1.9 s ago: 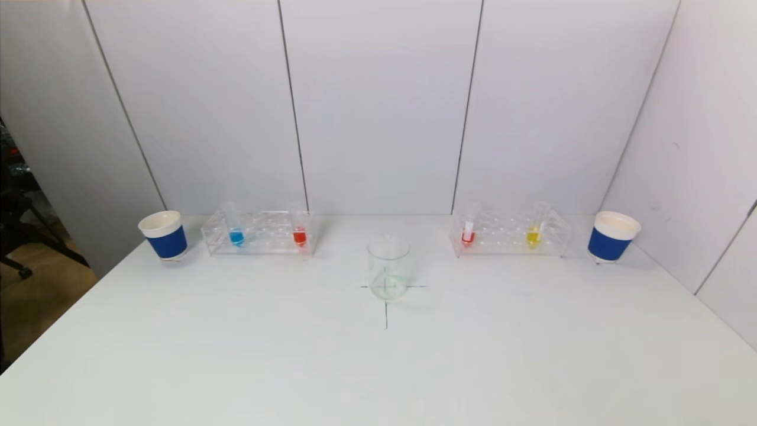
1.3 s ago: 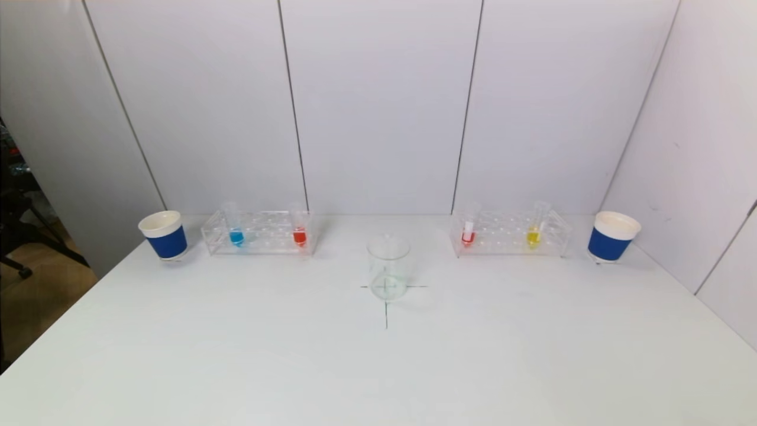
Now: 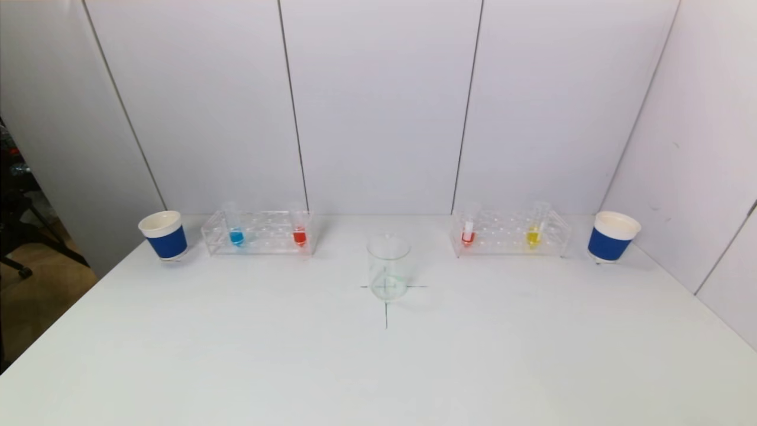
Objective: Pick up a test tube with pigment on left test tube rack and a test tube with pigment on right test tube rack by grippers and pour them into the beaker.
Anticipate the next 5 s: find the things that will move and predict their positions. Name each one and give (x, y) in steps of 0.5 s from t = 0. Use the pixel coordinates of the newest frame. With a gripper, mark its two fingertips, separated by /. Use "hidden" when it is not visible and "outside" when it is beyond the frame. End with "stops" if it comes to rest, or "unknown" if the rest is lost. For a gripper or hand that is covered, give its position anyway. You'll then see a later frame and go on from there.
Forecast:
robot's left gripper: outside outside outside (37, 160)/(124, 162) (131, 163)/(194, 165) (159, 175)/(212, 176) (177, 185)/(225, 186) (188, 199)/(234, 200) (193, 207)/(238, 208) (197, 211)/(240, 212) (197, 212)/(241, 213)

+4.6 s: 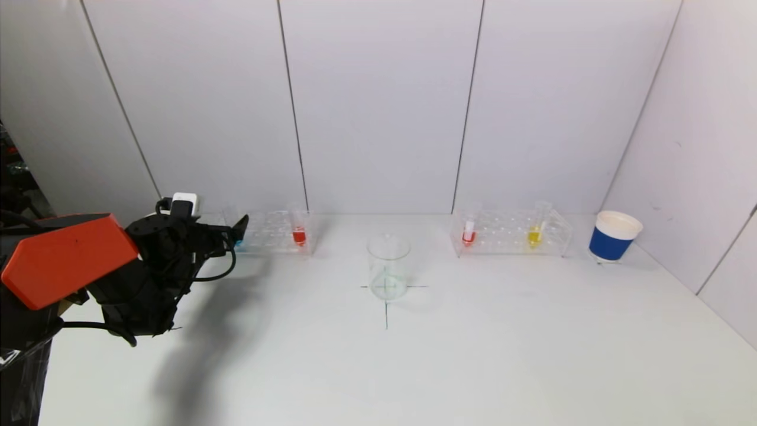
robot's left gripper: (197, 211)/(241, 213) (198, 212)/(241, 213) (198, 208)/(242, 209) (205, 205)/(248, 207) (208, 205)/(250, 207) (209, 205)/(251, 207) (210, 205)/(252, 207) (210, 205)/(252, 207) (217, 205)/(245, 206) (226, 205)/(236, 206) (225, 205)/(235, 205)

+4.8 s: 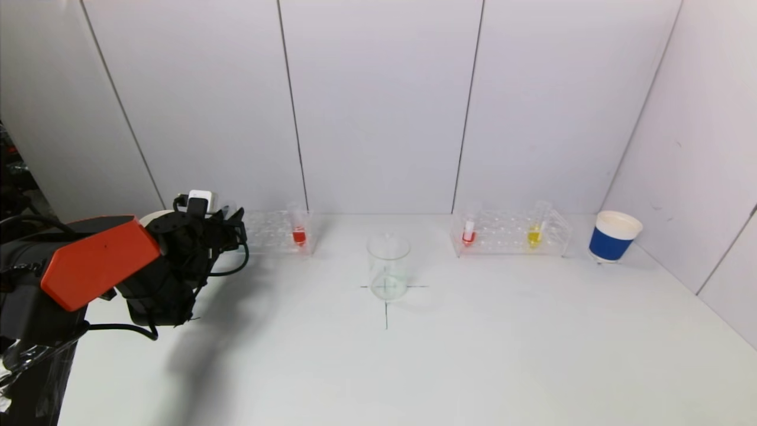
test tube with blue pigment: (234, 226) (232, 219) (229, 210) (223, 189) (228, 162) (253, 140) (290, 138) (314, 157) (334, 165) (347, 176) (361, 186)
robot's left gripper: (225, 205)/(235, 206) (223, 200)/(233, 200) (218, 186)/(228, 187) (212, 164)/(223, 164) (216, 138)/(228, 139) (247, 113)/(259, 115) (295, 109)/(306, 113) (316, 131)/(325, 137) (345, 139)/(353, 148) (370, 159)/(375, 170) (384, 171)/(387, 182)

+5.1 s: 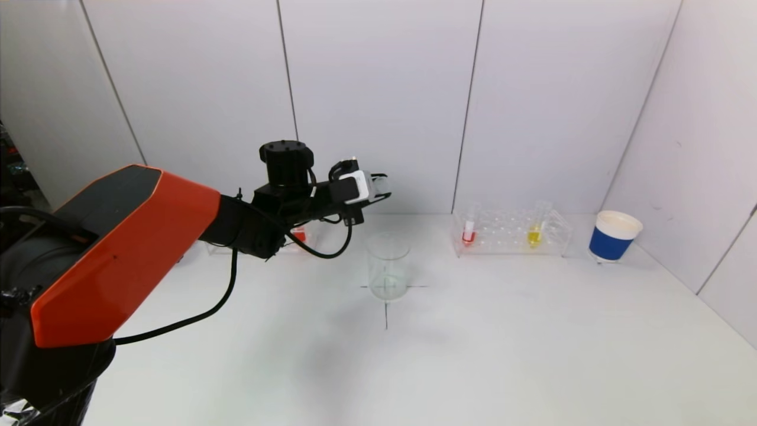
robot's left gripper: (386, 173)/(389, 185) (389, 182)/(391, 194) (386, 185)/(387, 197) (382, 179)/(382, 191) (381, 177)/(381, 189) (381, 177)/(381, 189) (385, 181)/(384, 193) (389, 184)/(388, 196) (390, 185)/(388, 196) stops

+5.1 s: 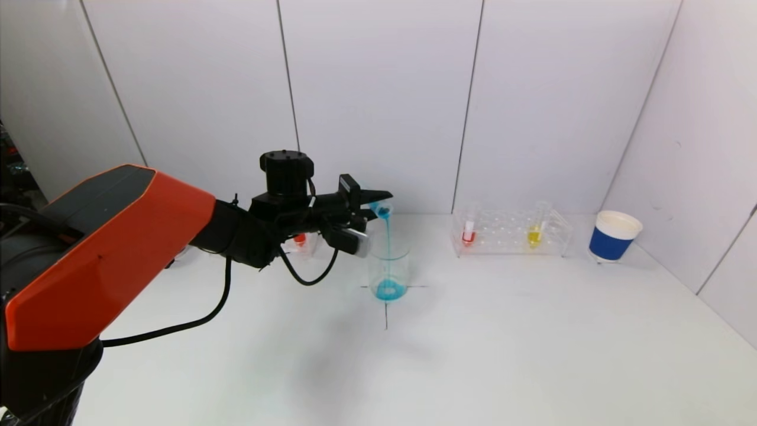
test tube with blue pigment: (371, 202) (371, 201) (373, 195) (373, 196) (374, 201) (367, 185) (346, 165) hidden hidden hidden hidden
robot's left gripper: (389, 191)/(388, 202) (389, 191)/(386, 201) (389, 185)/(386, 194) (390, 185)/(386, 194) (390, 191)/(386, 201) (387, 176)/(385, 187) (361, 144)/(364, 156) (316, 112)/(326, 122) (239, 85)/(254, 91) (141, 80)/(159, 83) (94, 119)/(112, 118)

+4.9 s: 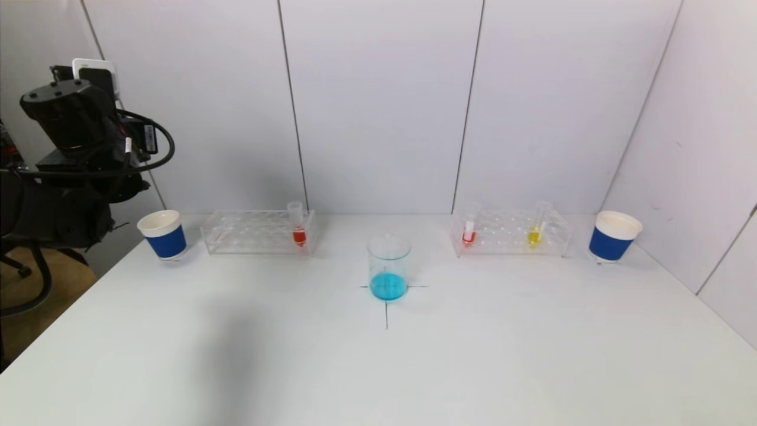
robot's left gripper: (98, 115)/(116, 114) (91, 147)/(108, 146) (112, 168)/(127, 166) (131, 177)/(144, 175) (141, 182)/(153, 180) (146, 190)/(158, 188) (145, 194)/(157, 191) (144, 194)/(156, 192) (133, 197)/(167, 191) (123, 197)/(174, 188) (119, 192)/(171, 182)

